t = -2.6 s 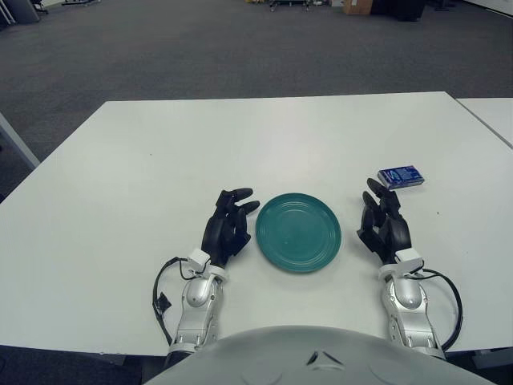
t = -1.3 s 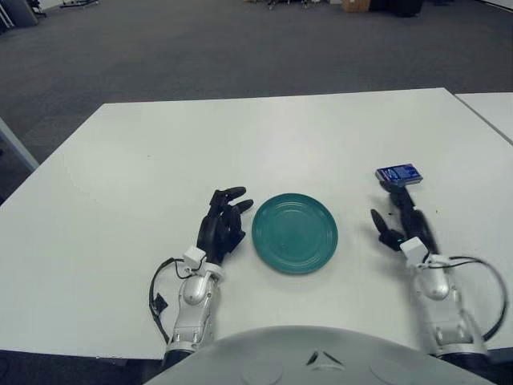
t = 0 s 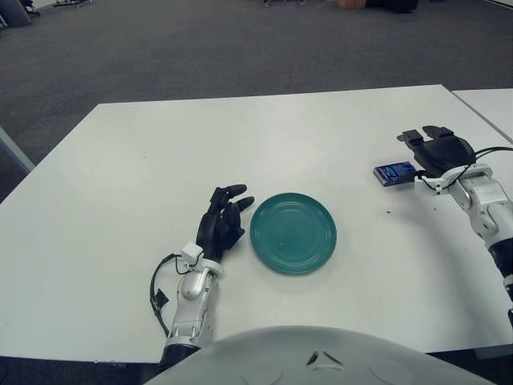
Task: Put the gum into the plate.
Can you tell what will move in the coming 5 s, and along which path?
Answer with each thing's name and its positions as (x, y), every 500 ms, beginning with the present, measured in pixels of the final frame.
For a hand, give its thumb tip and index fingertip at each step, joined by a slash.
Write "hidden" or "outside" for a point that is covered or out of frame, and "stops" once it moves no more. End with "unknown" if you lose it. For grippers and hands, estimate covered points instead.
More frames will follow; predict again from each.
blue gum pack: (399, 176) (399, 176) (399, 176) (399, 176) (402, 177) (406, 178) (408, 179) (411, 180) (413, 180) (410, 165) (408, 149)
left robot hand: (236, 205)/(246, 188) (237, 205)/(248, 188) (237, 205)/(248, 188) (235, 204)/(247, 187) (233, 203)/(244, 186) (230, 201)/(242, 184) (229, 199)/(241, 182) (228, 197)/(239, 180) (227, 196)/(238, 178) stops
right robot hand: (414, 174)/(398, 138) (405, 173)/(386, 140) (384, 183)/(374, 153) (374, 186)/(372, 159) (375, 185)/(377, 160) (379, 186)/(381, 161) (381, 186)/(384, 165) (382, 185)/(388, 170) (383, 184)/(391, 175) (381, 172)/(387, 160) (379, 159)/(383, 145)

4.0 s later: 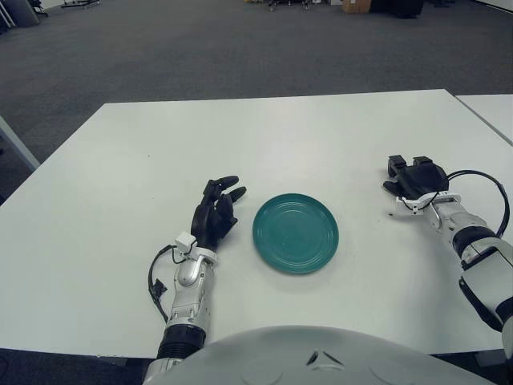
blue gum pack: (413, 180) (410, 165) (408, 149) (406, 134) (410, 125) (414, 115) (395, 125) (374, 133) (340, 155) (318, 178) (308, 207)
right robot hand: (383, 184)/(391, 175) (381, 172)/(387, 160) (379, 159)/(383, 145) (378, 148)/(380, 131) (380, 140)/(382, 122) (382, 132)/(384, 113) (366, 140)/(368, 123) (345, 148)/(345, 131) (314, 170)/(311, 153) (294, 197)/(289, 179) (288, 227)/(282, 209)

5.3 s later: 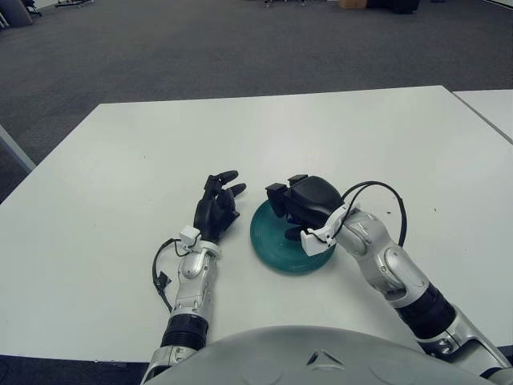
blue gum pack: (305, 214) (297, 221) (288, 229) stops
left robot hand: (227, 191)/(237, 172) (220, 190)/(229, 172) (238, 193)/(240, 169) (243, 196)/(244, 170) (239, 196)/(245, 173) (235, 199)/(244, 178) (229, 202)/(237, 182) (224, 205)/(232, 185) (218, 210)/(225, 191) (215, 213)/(222, 194) (213, 215)/(220, 196)
right robot hand: (285, 234)/(279, 217) (273, 237)/(271, 218) (269, 241)/(251, 200) (282, 230)/(253, 176) (317, 186)/(307, 146) (351, 164)/(354, 150) (369, 181)/(369, 171) (365, 184)/(366, 172) (357, 184)/(359, 170) (354, 188)/(357, 173) (351, 192)/(356, 177)

